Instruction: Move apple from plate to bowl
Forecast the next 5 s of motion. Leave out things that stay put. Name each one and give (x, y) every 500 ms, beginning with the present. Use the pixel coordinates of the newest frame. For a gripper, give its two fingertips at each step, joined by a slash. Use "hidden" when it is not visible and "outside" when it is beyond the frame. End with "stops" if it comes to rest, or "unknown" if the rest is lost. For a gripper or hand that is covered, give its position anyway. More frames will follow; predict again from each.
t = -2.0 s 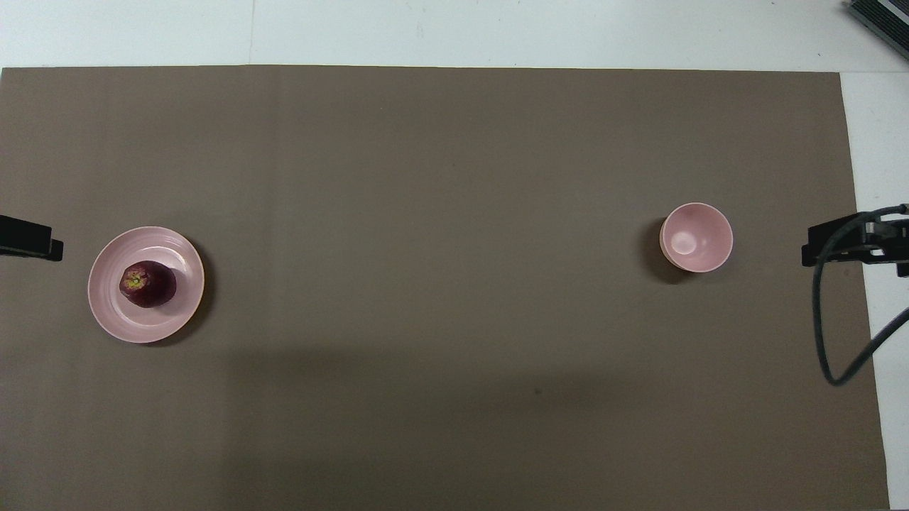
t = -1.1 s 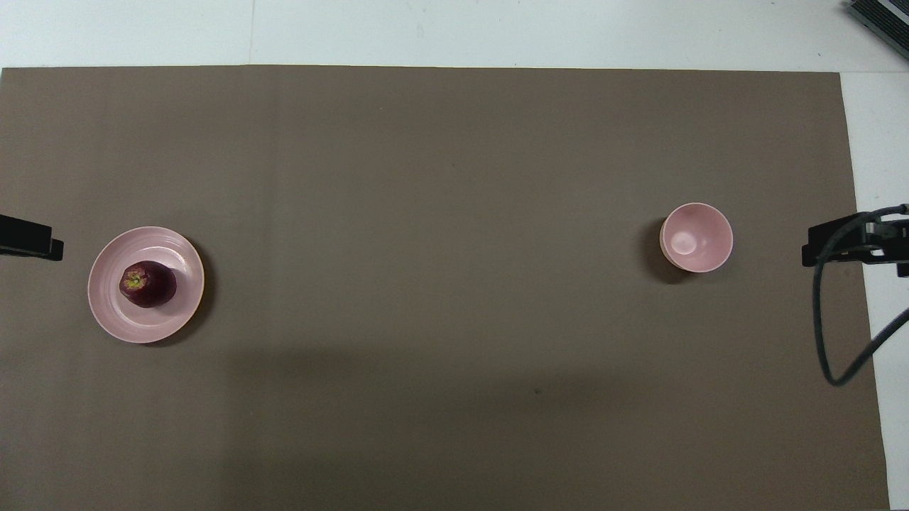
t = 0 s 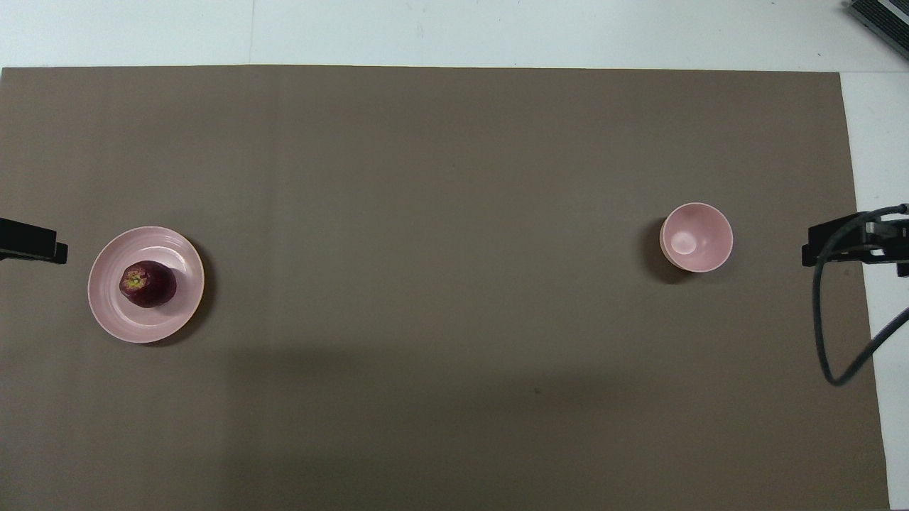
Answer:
dark red apple: (148, 284) (148, 284) (148, 284) (148, 284) (148, 284) (148, 284) (148, 279) (147, 260) (142, 254) (167, 253) (210, 253)
robot's left gripper: (58, 254)/outside (95, 255)/(25, 251) (123, 261)/(60, 257) (150, 270)/(95, 264) (172, 279)/(121, 274) (172, 281)/(132, 277) (179, 271)/(141, 272) (173, 250)/(134, 256) (175, 238)/(136, 252) (211, 238)/(171, 257) (243, 239)/(205, 266)

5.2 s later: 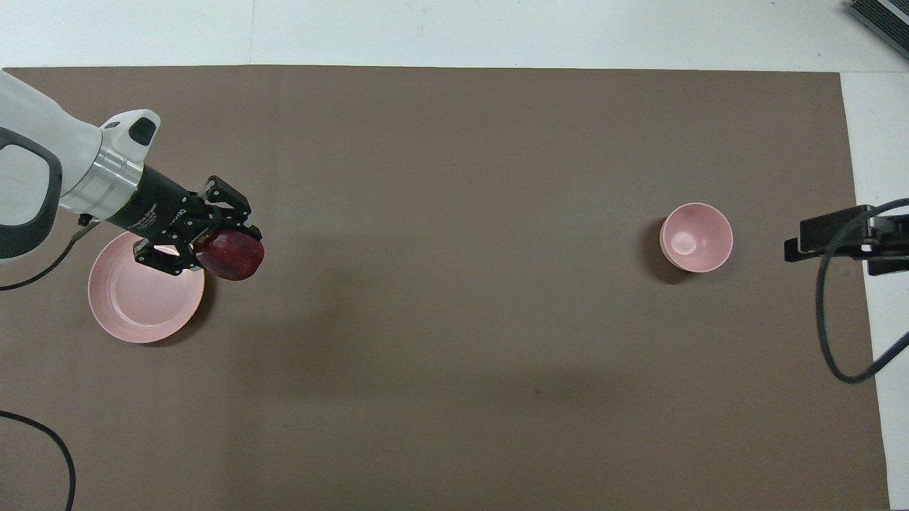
dark red apple: (230, 253) (307, 247) (398, 232) (472, 224) (559, 227) (635, 248) (655, 252) (666, 261) stops
robot's left gripper: (259, 235)/(223, 266) (329, 227)/(300, 269) (418, 207)/(397, 259) (504, 195)/(492, 258) (596, 195)/(591, 269) (649, 212)/(654, 286) (664, 214)/(678, 287) (677, 226)/(691, 300) stops
robot's right gripper: (866, 265)/(789, 250) (811, 259)/(759, 235) (757, 256)/(739, 219) (725, 261)/(736, 214) (688, 256)/(703, 205) (652, 256)/(662, 206) (650, 264)/(659, 215) (649, 268)/(658, 220) (648, 269)/(657, 221) (647, 272)/(656, 225) (642, 269)/(648, 230)

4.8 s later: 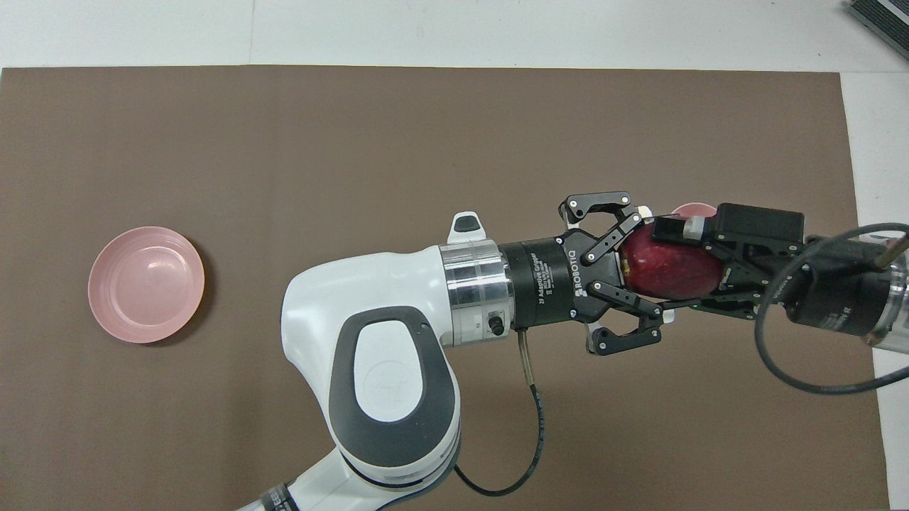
dark red apple: (673, 258) (673, 258) (725, 284) (776, 300) (787, 261) (778, 236) (738, 229) (714, 231) (710, 233) (701, 234) (696, 235)
robot's left gripper: (679, 221)/(697, 294) (671, 216)/(693, 308) (628, 191)/(653, 276) (544, 184)/(571, 257) (522, 189)/(538, 262) (511, 206)/(511, 276) (459, 236)/(436, 296) (388, 234)/(357, 285) (301, 215)/(262, 257) (227, 208)/(177, 238) (144, 206)/(79, 223)
robot's right gripper: (643, 269)/(650, 229) (644, 270)/(650, 232) (712, 289)/(700, 257) (791, 309)/(750, 288) (804, 258)/(759, 243) (788, 235)/(742, 222) (749, 229)/(705, 219) (737, 233)/(695, 221) (732, 236)/(690, 225) (721, 238)/(679, 227) (718, 244)/(677, 233)

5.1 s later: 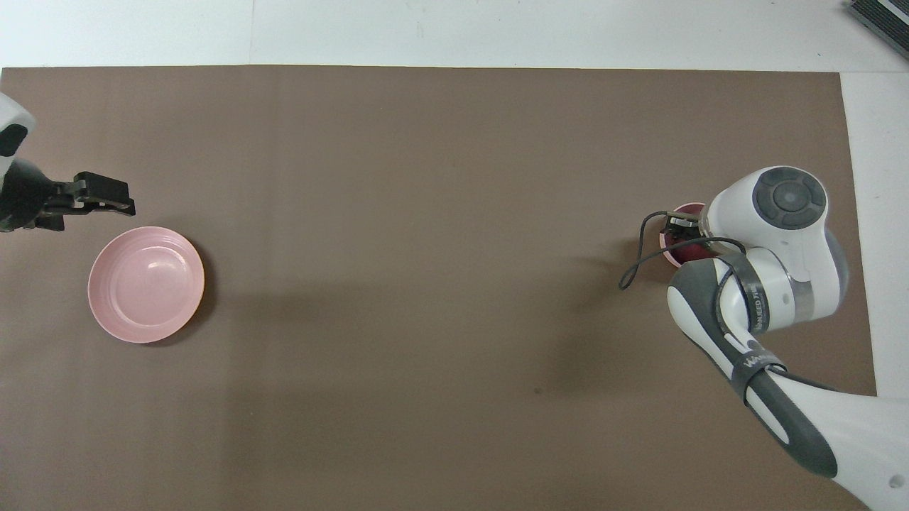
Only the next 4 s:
robot's left gripper: (129, 207)/(61, 221) (77, 229)/outside (60, 249)/outside (53, 246)/outside (57, 245)/outside (53, 247)/outside (61, 249)/outside (59, 249)/outside (52, 250)/outside
robot's right gripper: (718, 244)/(677, 234) (722, 246)/(675, 234) (722, 243)/(670, 229) (749, 223)/(692, 205) (805, 251)/(734, 243) (867, 269)/(787, 273) (883, 256)/(803, 257) (908, 269)/(825, 269) outside/(827, 260)

